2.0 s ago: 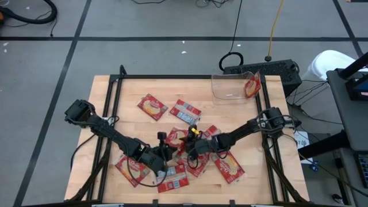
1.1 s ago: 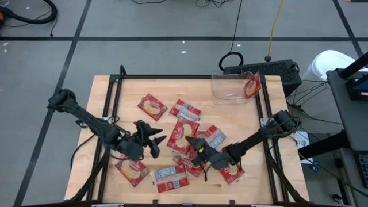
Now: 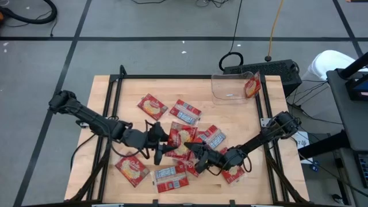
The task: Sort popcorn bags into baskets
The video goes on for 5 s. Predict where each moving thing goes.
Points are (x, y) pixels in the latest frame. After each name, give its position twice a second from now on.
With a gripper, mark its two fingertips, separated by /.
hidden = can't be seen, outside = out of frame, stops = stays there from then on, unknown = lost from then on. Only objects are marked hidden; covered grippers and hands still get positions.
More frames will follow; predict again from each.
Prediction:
red popcorn bag: (181, 141) (176, 138) (169, 128) (180, 140) (190, 153) (196, 159) (199, 156) (201, 148) (203, 145) (207, 134) (211, 122)
robot's left gripper: (178, 141)/(178, 147) (172, 137)/(172, 139) (167, 128)/(167, 130) (177, 144)/(177, 146) (188, 154)/(187, 156) (194, 162)/(193, 163) (196, 158)/(195, 159) (199, 150)/(199, 152) (200, 149)/(199, 150) (200, 145)/(200, 147) (199, 124)/(200, 134)
robot's right gripper: (185, 141)/(185, 142) (185, 143)/(185, 141) (185, 146)/(188, 138) (198, 148)/(198, 139) (209, 154)/(207, 145) (213, 156)/(210, 152) (212, 159)/(210, 151) (209, 148)/(209, 141) (210, 149)/(211, 143) (209, 142)/(209, 141) (216, 128)/(216, 128)

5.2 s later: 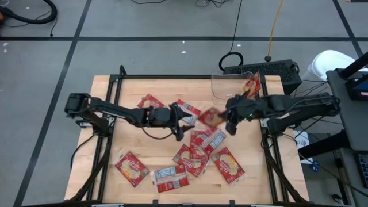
red popcorn bag: (212, 118) (228, 96) (244, 74) (248, 82) (250, 85) stops
robot's right gripper: (219, 115)/(219, 115) (240, 82)/(240, 82) (245, 73)/(245, 72) (245, 76)/(246, 76) (246, 80)/(246, 80) (246, 82)/(246, 82) (247, 82)/(247, 82) (249, 83)/(249, 82) (249, 84)/(253, 83) (253, 80)/(259, 78) (253, 76)/(260, 74)

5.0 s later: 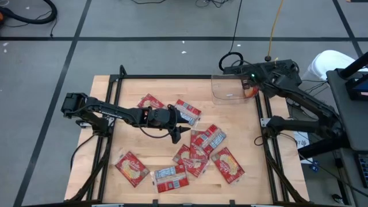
red popcorn bag: (186, 112) (186, 112) (186, 112) (186, 112) (186, 112) (186, 112) (190, 111) (187, 121) (190, 128) (188, 132) (187, 133)
robot's left gripper: (189, 122)/(190, 128) (179, 121)/(182, 127) (173, 116)/(176, 122) (171, 112)/(176, 122) (171, 108)/(173, 116) (171, 111)/(172, 117) (177, 114)/(177, 114) (182, 126)/(182, 126) (182, 132)/(182, 132) (182, 135)/(182, 135) (186, 138)/(186, 138)
robot's right gripper: (253, 76)/(260, 74) (227, 103)/(229, 99) (218, 142)/(218, 134) (213, 153)/(214, 146) (212, 163)/(212, 156) (212, 162)/(212, 154) (206, 154)/(208, 146) (197, 143)/(200, 135) (193, 139)/(196, 131) (190, 139)/(193, 131) (191, 134)/(192, 132)

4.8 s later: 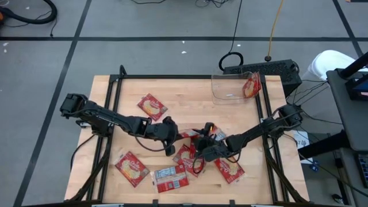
red popcorn bag: (187, 134) (185, 132) (197, 114) (208, 112) (214, 117) (211, 122) (204, 124) (204, 126) (194, 131) (184, 135) (176, 140)
robot's left gripper: (183, 138)/(184, 138) (186, 131)/(186, 136) (174, 122)/(178, 131) (191, 129)/(192, 139) (201, 129)/(202, 138) (200, 128)/(200, 140) (199, 130)/(200, 138) (200, 134)/(200, 136) (182, 128)/(182, 129) (171, 137)/(171, 138) (169, 143)/(169, 144)
robot's right gripper: (190, 135)/(192, 130) (192, 134)/(192, 133) (202, 116)/(202, 115) (210, 111)/(210, 110) (215, 120)/(215, 119) (211, 124)/(211, 123) (204, 126)/(205, 125) (204, 128)/(204, 126) (206, 127)/(207, 119) (205, 129)/(208, 122) (192, 138)/(194, 130)

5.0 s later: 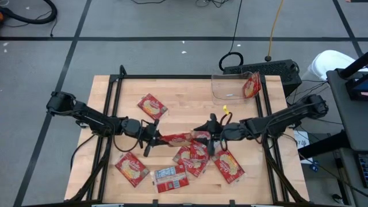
red popcorn bag: (176, 140) (176, 140) (177, 138) (195, 116) (212, 94) (229, 72) (235, 77) (241, 82) (245, 84) stops
robot's left gripper: (169, 143)/(169, 144) (169, 143)/(169, 144) (170, 140)/(170, 141) (170, 122)/(172, 130) (170, 118)/(172, 126) stops
robot's right gripper: (192, 138)/(194, 130) (191, 140)/(192, 132) (191, 137)/(191, 137) (202, 117)/(202, 117) (223, 80)/(223, 80) (230, 72)/(230, 72) (234, 77)/(234, 77) (238, 79)/(238, 79) (245, 81)/(245, 81) (246, 82)/(246, 82) (244, 83)/(244, 83)

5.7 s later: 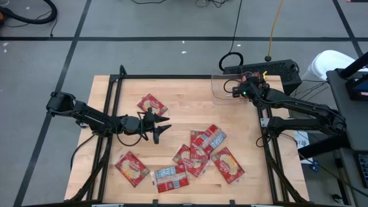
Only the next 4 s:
robot's left gripper: (170, 119)/(172, 125) (170, 119)/(172, 125) (170, 119)/(172, 125) (170, 119)/(172, 125) (170, 119)/(172, 125) (169, 113)/(172, 118) (171, 109)/(174, 114) (164, 111)/(168, 117) (159, 117)/(163, 125)
robot's right gripper: (245, 84)/(245, 84) (247, 83)/(247, 83) (248, 82)/(250, 82) (250, 78)/(253, 78) (253, 74)/(256, 74) (225, 84)/(227, 82) (212, 109)/(213, 106) (212, 117)/(212, 114) (212, 121)/(212, 118)

